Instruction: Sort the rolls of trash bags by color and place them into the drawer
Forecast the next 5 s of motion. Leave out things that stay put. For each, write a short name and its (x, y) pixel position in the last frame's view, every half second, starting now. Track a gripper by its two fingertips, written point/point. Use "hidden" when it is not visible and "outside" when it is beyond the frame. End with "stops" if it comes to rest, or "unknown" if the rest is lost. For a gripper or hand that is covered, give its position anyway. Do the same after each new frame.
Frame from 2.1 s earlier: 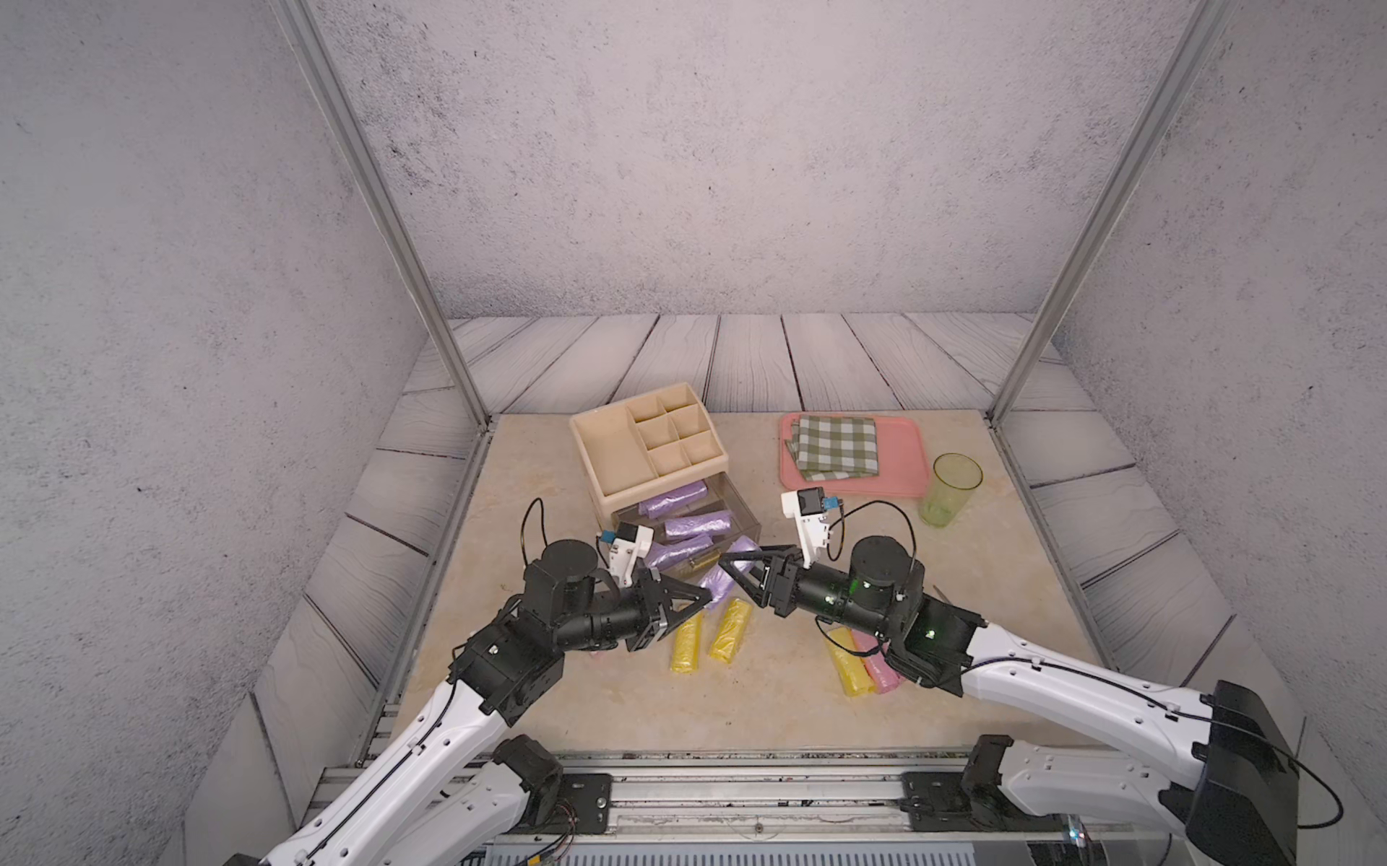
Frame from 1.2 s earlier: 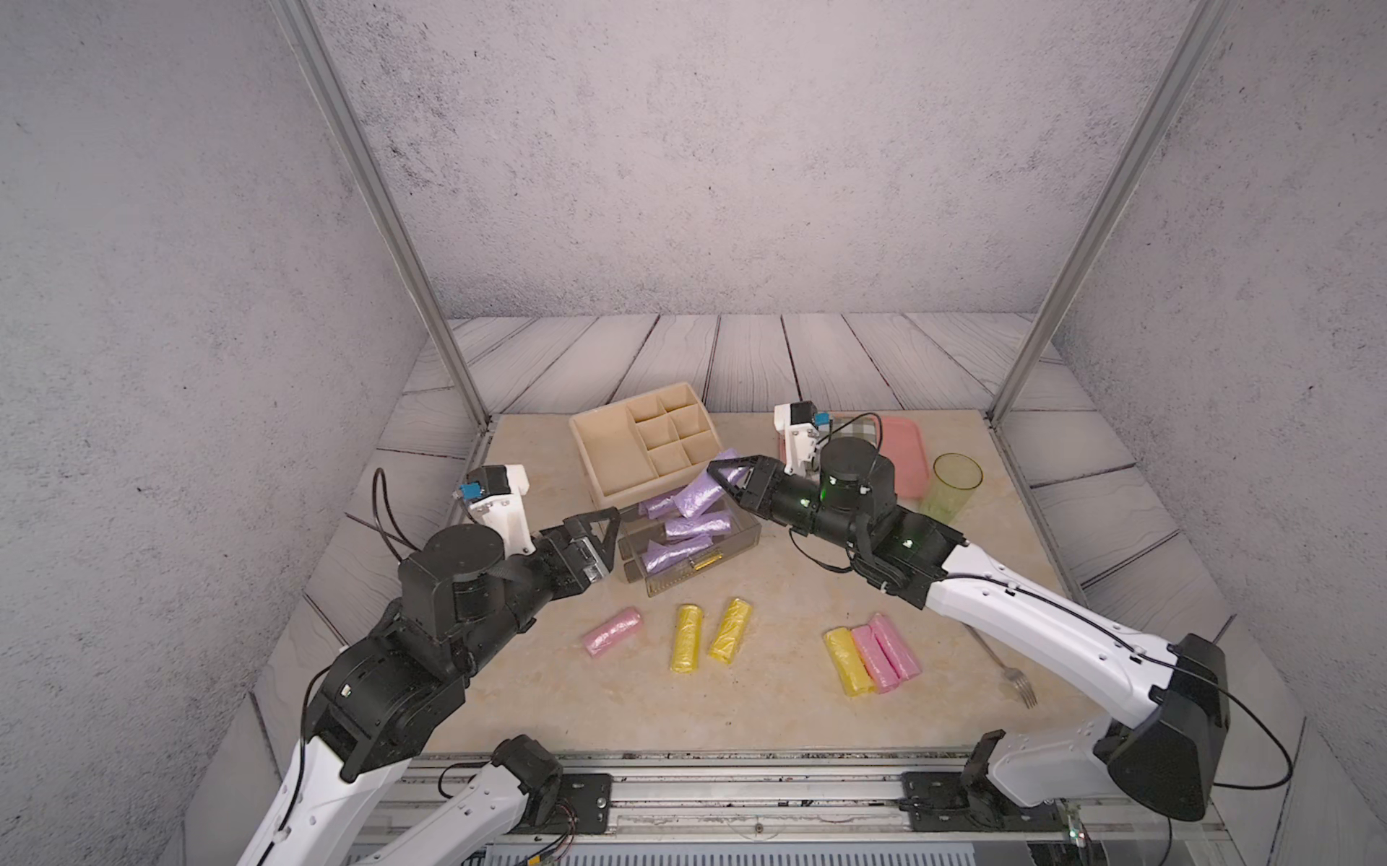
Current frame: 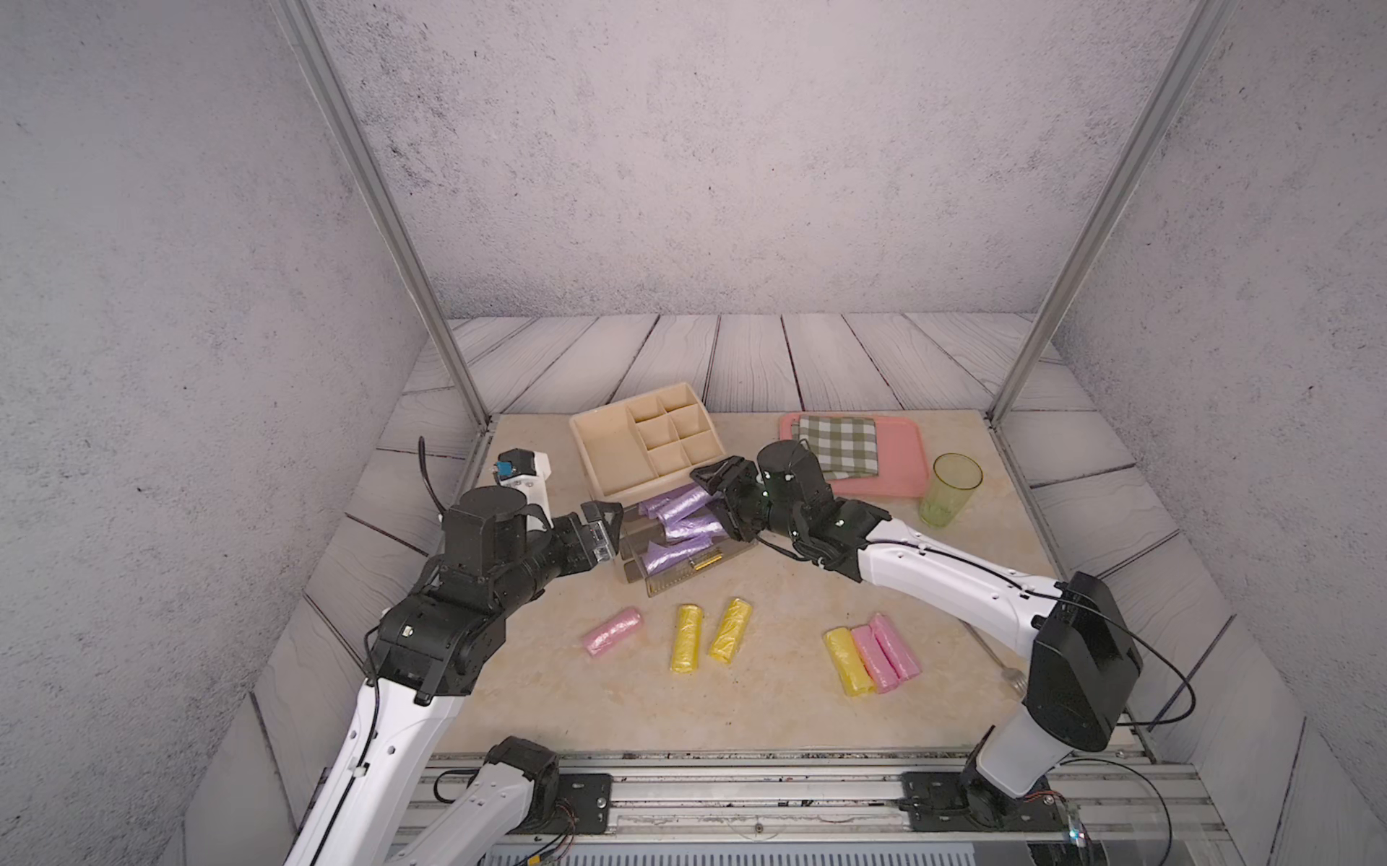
translucent drawer with gold handle: (683, 535) (683, 535) (683, 535) (678, 537) (673, 541) (669, 534) (665, 520) (661, 498) (661, 487) (669, 486) (676, 483)
robot's left gripper: (569, 522)/(620, 509) (573, 511)/(616, 496) (575, 473)/(605, 462) (578, 464)/(597, 458) (591, 459)/(598, 457) (591, 459)/(596, 458) (596, 458)/(602, 456) (598, 458)/(604, 456) (602, 458)/(607, 456) (604, 468)/(630, 458) (583, 465)/(618, 452)
robot's right gripper: (692, 474)/(707, 503) (690, 454)/(706, 477) (728, 518)/(743, 516) (744, 570)/(750, 567) (724, 562)/(731, 559) (713, 559)/(719, 557) (690, 541)/(695, 540) (680, 515)/(686, 514) (679, 501)/(689, 501) (708, 503)/(719, 504) (735, 499)/(746, 500)

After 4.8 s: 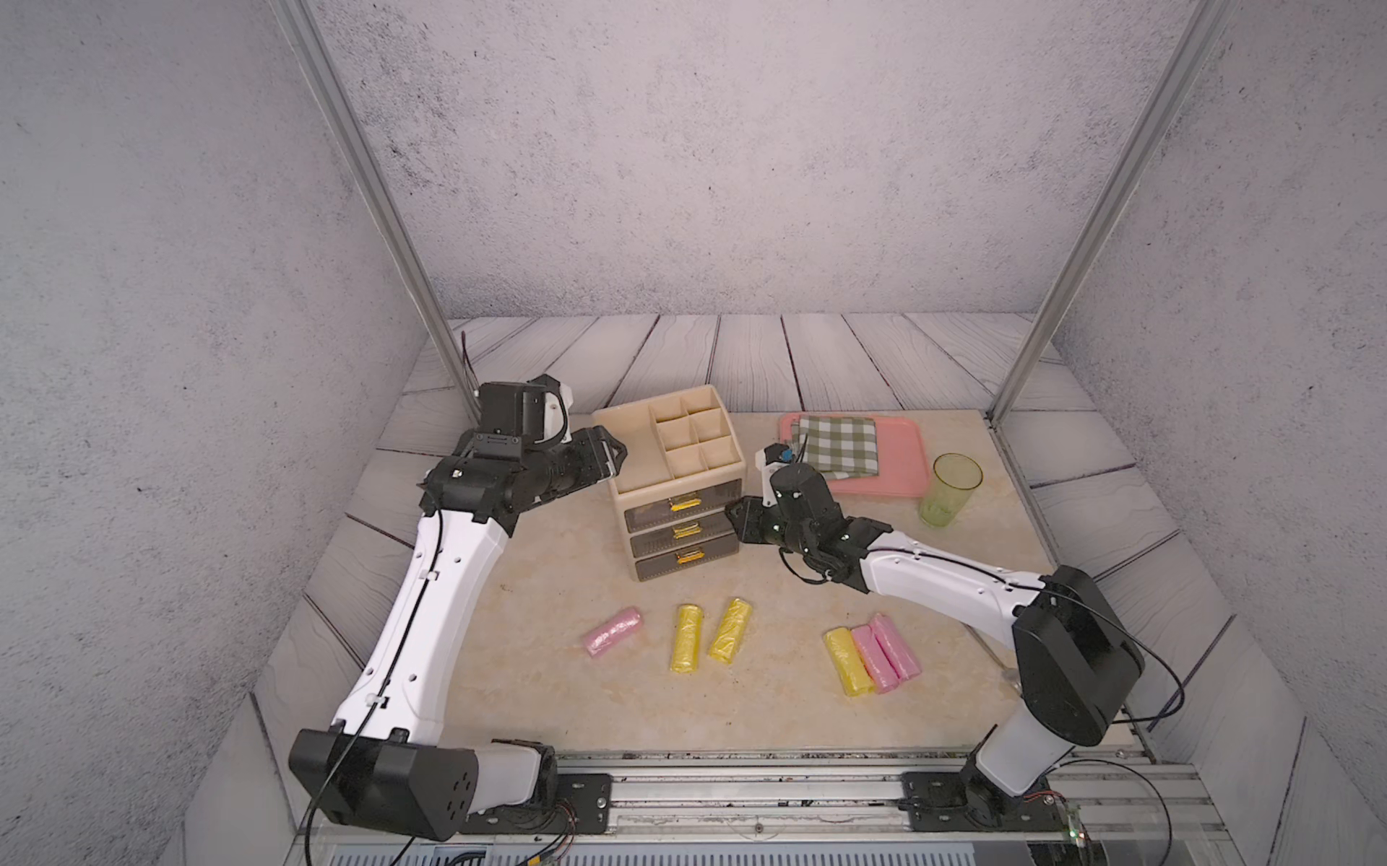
translucent drawer with gold handle: (676, 511) (680, 508) (680, 507) (680, 507) (680, 507) (680, 507) (680, 507) (683, 511) (687, 518) (693, 531) (698, 543)
robot's left gripper: (594, 463)/(625, 451) (585, 477)/(619, 465) (587, 473)/(620, 461) (587, 495)/(620, 480) (589, 499)/(620, 485) (591, 502)/(621, 487) (592, 502)/(622, 487) (596, 493)/(624, 478) (603, 481)/(628, 469) (610, 475)/(626, 467) (612, 473)/(627, 466)
robot's right gripper: (727, 509)/(738, 509) (731, 487)/(745, 489) (716, 541)/(732, 555) (697, 527)/(704, 542) (696, 518)/(699, 532) (690, 518)/(692, 528) (690, 519)/(691, 523) (690, 527)/(690, 531) (692, 532)/(692, 536) (698, 549)/(699, 553) (706, 570)/(707, 574)

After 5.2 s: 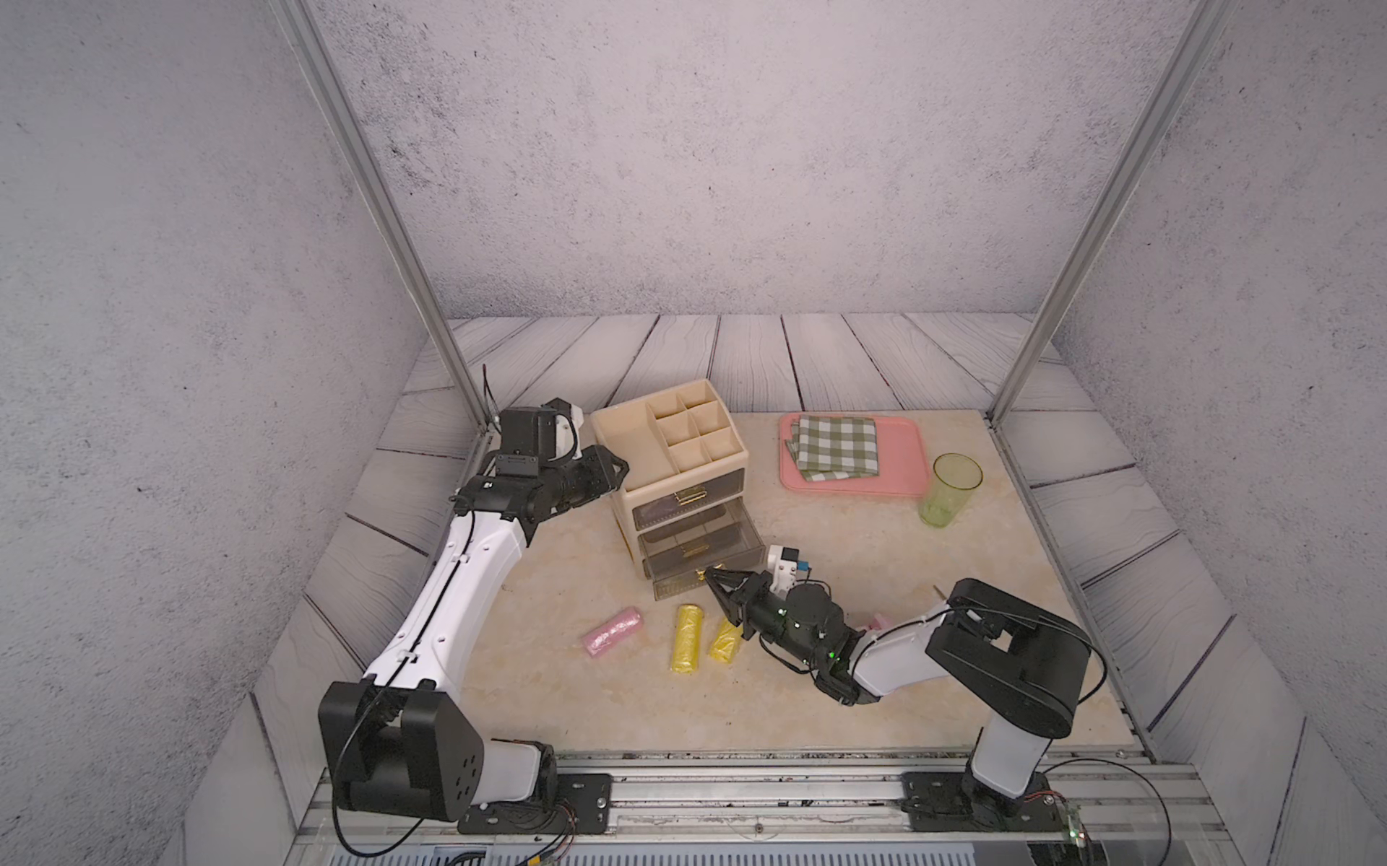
yellow trash bag roll: hidden hidden (847, 660) (847, 660) (847, 660) (852, 660) (827, 629) (782, 577) (737, 526) (716, 534) (707, 548)
robot's left gripper: (612, 473)/(628, 466) (613, 473)/(629, 467) (613, 474)/(629, 467) (601, 477)/(625, 467) (570, 485)/(603, 473) (580, 535)/(612, 522) stops
robot's right gripper: (706, 575)/(706, 579) (706, 581)/(709, 599) (711, 582)/(723, 600) (814, 585)/(839, 586) (831, 647)/(856, 643) (829, 663)/(857, 659) (841, 664)/(857, 661) (803, 582)/(814, 581) (722, 519)/(731, 524) (707, 494)/(722, 510) (717, 494)/(736, 501)

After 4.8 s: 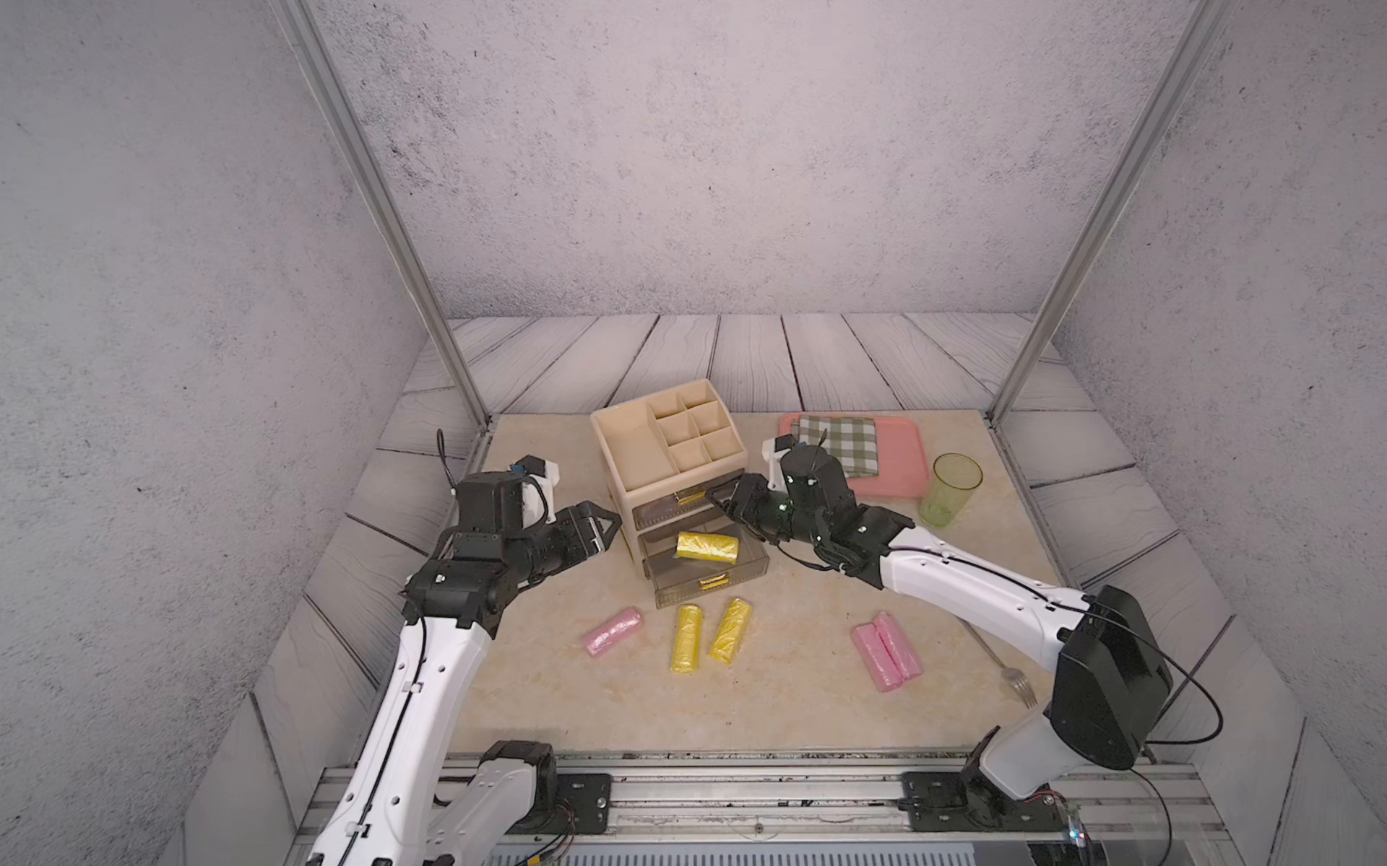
robot's left gripper: (589, 534)/(619, 519) (588, 570)/(616, 557) (619, 629)/(647, 620) (619, 634)/(654, 626) (595, 571)/(632, 557) (620, 562)/(653, 551) (620, 563)/(653, 552) (615, 545)/(651, 535) stops
robot's right gripper: (707, 493)/(722, 505) (757, 525)/(790, 527) (764, 563)/(809, 566) (766, 601)/(798, 601) (727, 612)/(766, 608) (715, 623)/(755, 621) (714, 619)/(754, 617) (729, 634)/(760, 634) (717, 640)/(753, 642) (714, 639)/(745, 642) (728, 644)/(742, 646)

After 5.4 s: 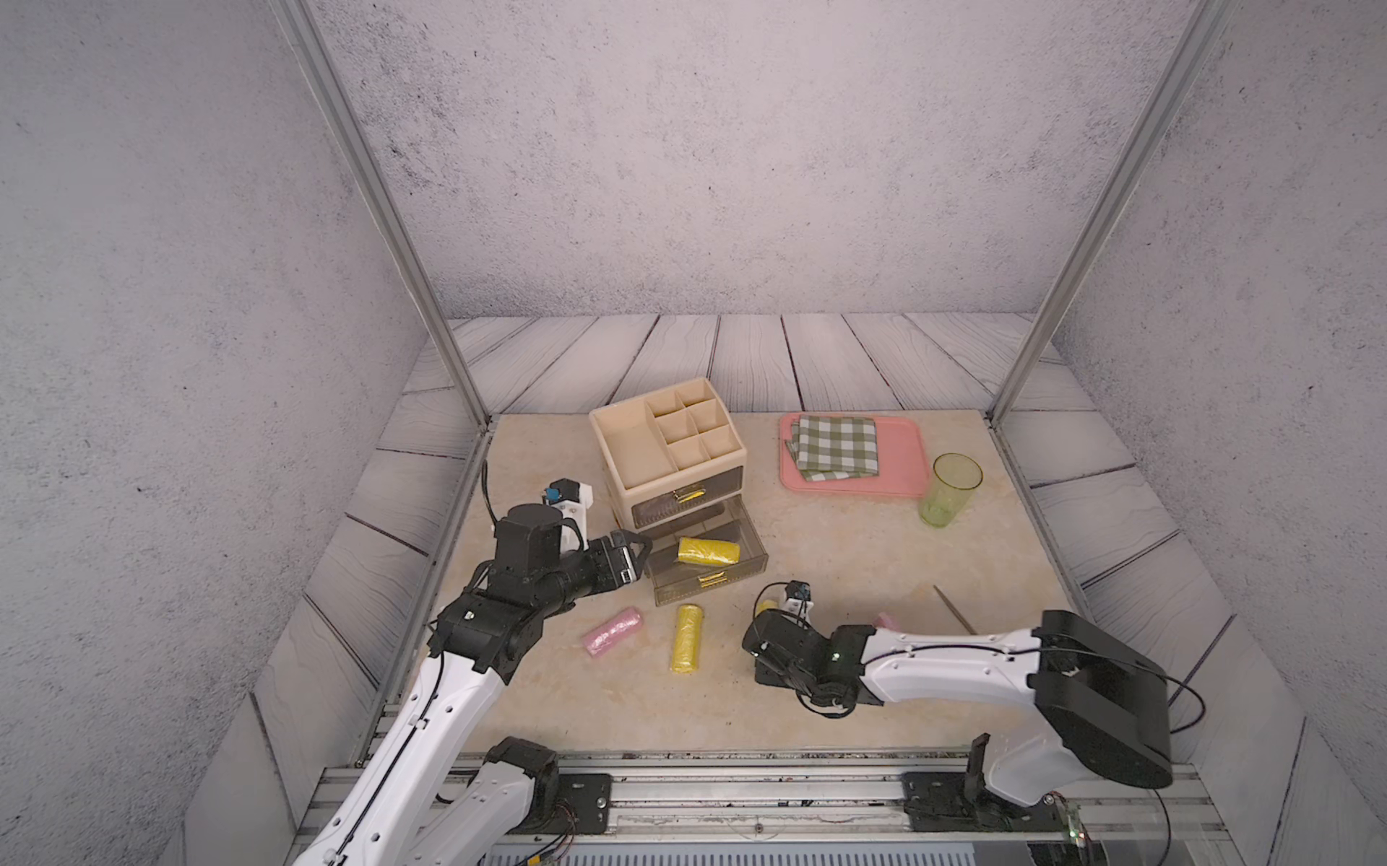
yellow trash bag roll: (767, 626) (804, 576) (739, 522) (717, 524) (730, 536) stops
robot's left gripper: (614, 551)/(649, 542) (607, 523)/(643, 513) (605, 525)/(639, 511) (609, 531)/(641, 516) (608, 534)/(640, 520) (627, 615)/(655, 606) (644, 643)/(679, 641) (654, 644)/(688, 643) (656, 658)/(688, 656) (665, 658)/(698, 657) (674, 658)/(701, 656)
robot's right gripper: (765, 654)/(778, 656) (803, 607)/(820, 605) (758, 547)/(768, 537) (731, 541)/(741, 522) (733, 516)/(754, 488) (772, 475)/(807, 454) (807, 505)/(850, 480) (808, 516)/(851, 492) (805, 525)/(847, 502) (816, 536)/(857, 514) (818, 548)/(857, 527)

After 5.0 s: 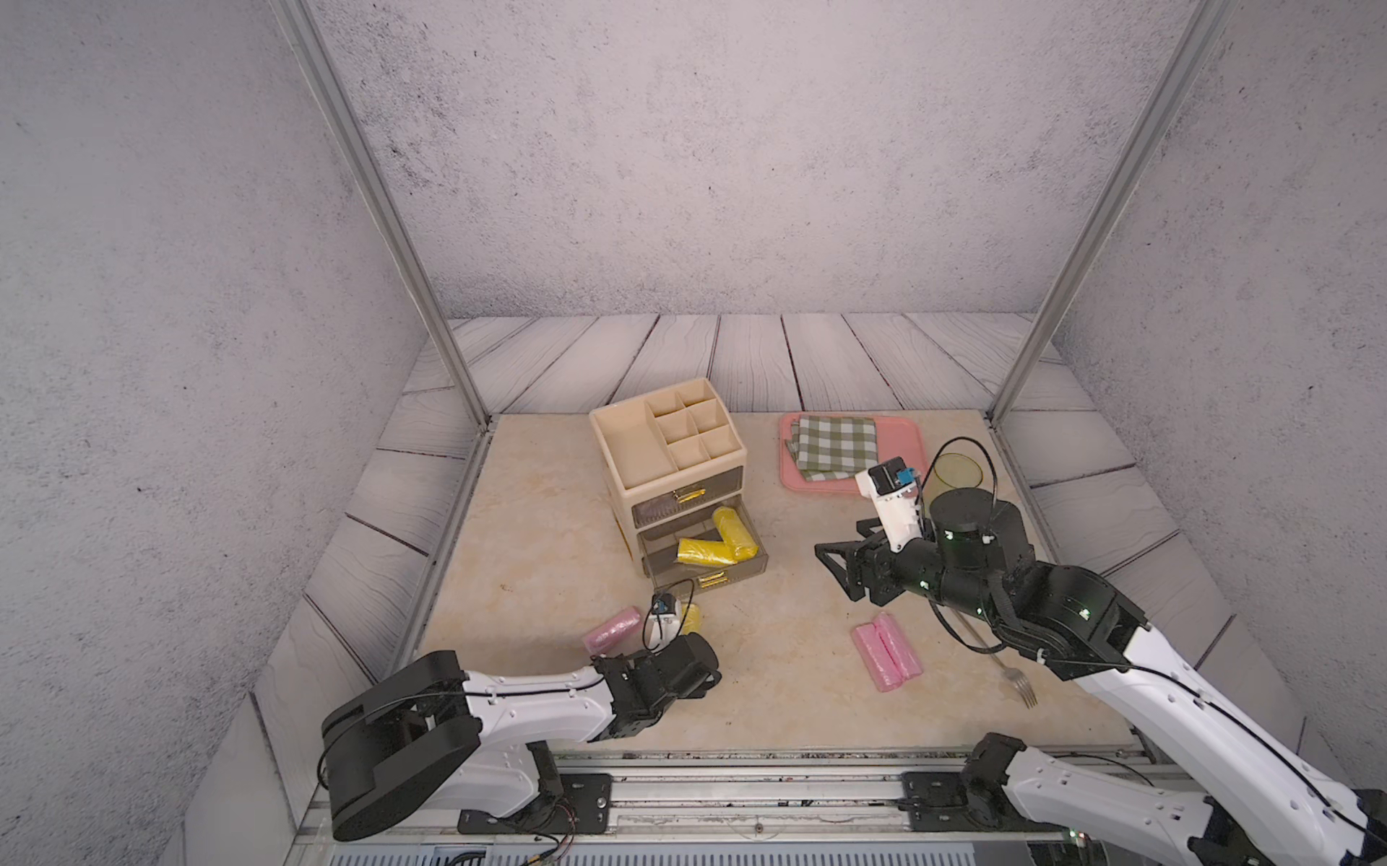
yellow trash bag roll: (707, 552) (707, 552) (707, 552) (707, 552) (707, 552) (707, 552) (693, 556) (679, 560) stops
yellow trash bag roll: (689, 637) (691, 647) (704, 668) (714, 616) (725, 563) (728, 511) (718, 529) (709, 546) (707, 550) (707, 550) (704, 538)
robot's left gripper: (674, 658)/(701, 656) (681, 656)/(692, 655) (692, 700)/(702, 703) (740, 597)/(750, 600) (740, 565)/(749, 568) (679, 546)/(723, 551) (586, 543)/(638, 534) (589, 545)/(640, 536) (584, 494)/(633, 482) (592, 472)/(633, 463) (600, 465)/(627, 460)
robot's right gripper: (818, 548)/(857, 527) (816, 552)/(856, 535) (786, 560)/(825, 547) (743, 561)/(775, 562) (733, 539)/(751, 542) (717, 514)/(724, 515) (702, 510)/(717, 521) (692, 496)/(710, 510) (727, 538)/(740, 538) (747, 585)/(761, 584) (720, 560)/(735, 560)

